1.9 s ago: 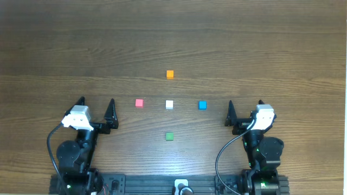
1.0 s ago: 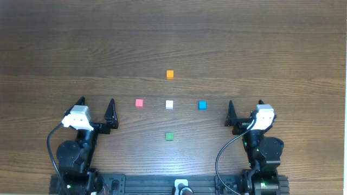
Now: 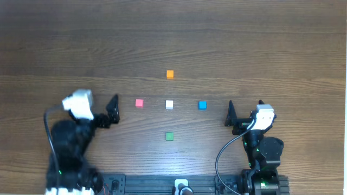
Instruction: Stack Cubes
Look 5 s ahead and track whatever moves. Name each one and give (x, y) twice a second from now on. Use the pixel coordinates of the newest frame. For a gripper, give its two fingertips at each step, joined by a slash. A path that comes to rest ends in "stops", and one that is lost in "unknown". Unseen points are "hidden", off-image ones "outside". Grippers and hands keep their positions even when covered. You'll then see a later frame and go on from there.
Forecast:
robot's left gripper: (90, 91)/(116, 93) (120, 80)/(145, 80) (131, 97)/(154, 97) (128, 103)/(151, 104) (131, 103)/(149, 104) (137, 103)/(143, 104) (144, 98)/(149, 98) (167, 97)/(172, 97) (169, 101)/(175, 100) stops

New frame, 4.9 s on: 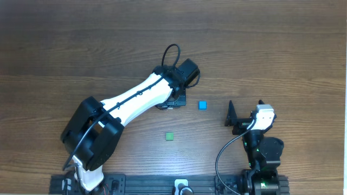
robot's left gripper: (168, 102)/(173, 102) (168, 103)/(173, 103) (168, 103)/(173, 102) (168, 103)/(173, 103) (167, 103)/(174, 103) (163, 98)/(184, 96) (161, 66)/(180, 63) (160, 72)/(178, 71) (163, 75)/(180, 74) (166, 76)/(175, 76) (169, 76)/(173, 76)

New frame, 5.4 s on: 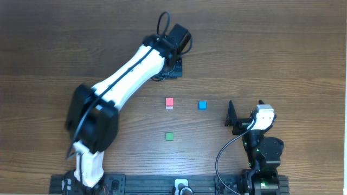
robot's left gripper: (167, 74)/(172, 74) (168, 95)/(173, 95) (167, 96)/(172, 96) (166, 100)/(171, 99) (169, 100)/(174, 99) (168, 101)/(173, 101) (168, 101)/(173, 101) (168, 101)/(173, 101) (164, 102)/(176, 101) (152, 82)/(177, 76) (88, 42)/(115, 31)

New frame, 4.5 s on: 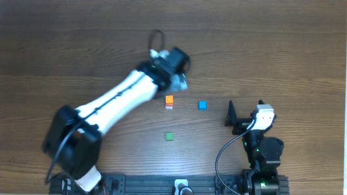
robot's left gripper: (152, 82)/(177, 76) (88, 42)/(115, 31) (63, 72)/(95, 67) (75, 94)/(105, 93) (76, 97)/(105, 98) stops
robot's right gripper: (233, 101)/(261, 100) (233, 101)/(261, 100) (233, 101)/(261, 100) (233, 101)/(261, 100) (233, 101)/(261, 100) (233, 101)/(261, 100) (233, 101)/(261, 100) (230, 104)/(256, 104) (226, 99)/(253, 102) (184, 113)/(212, 111) (162, 138)/(190, 137)

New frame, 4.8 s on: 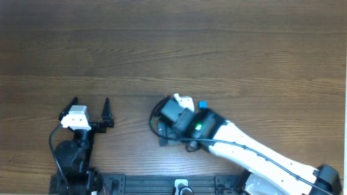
robot's right gripper: (165, 133)/(193, 130) (157, 137)/(183, 137) (158, 135)/(183, 137) (159, 132)/(184, 133) (160, 134)/(183, 133) (165, 135)/(180, 134) (167, 134)/(175, 134) (169, 134)/(173, 134) (175, 135)/(178, 135) (166, 99)/(169, 99) (169, 97)/(172, 97)

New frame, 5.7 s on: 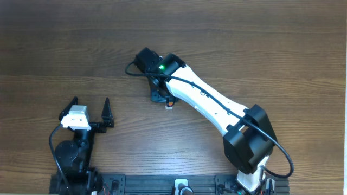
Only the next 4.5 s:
robot's right gripper: (168, 96)/(172, 96) (168, 96)/(171, 96) (169, 95)/(172, 95) (169, 96)/(172, 96) (168, 96)/(172, 96) (168, 96)/(172, 96) (168, 96)/(172, 96) (166, 96)/(173, 96) (157, 96)/(182, 96) (176, 80)/(205, 82)

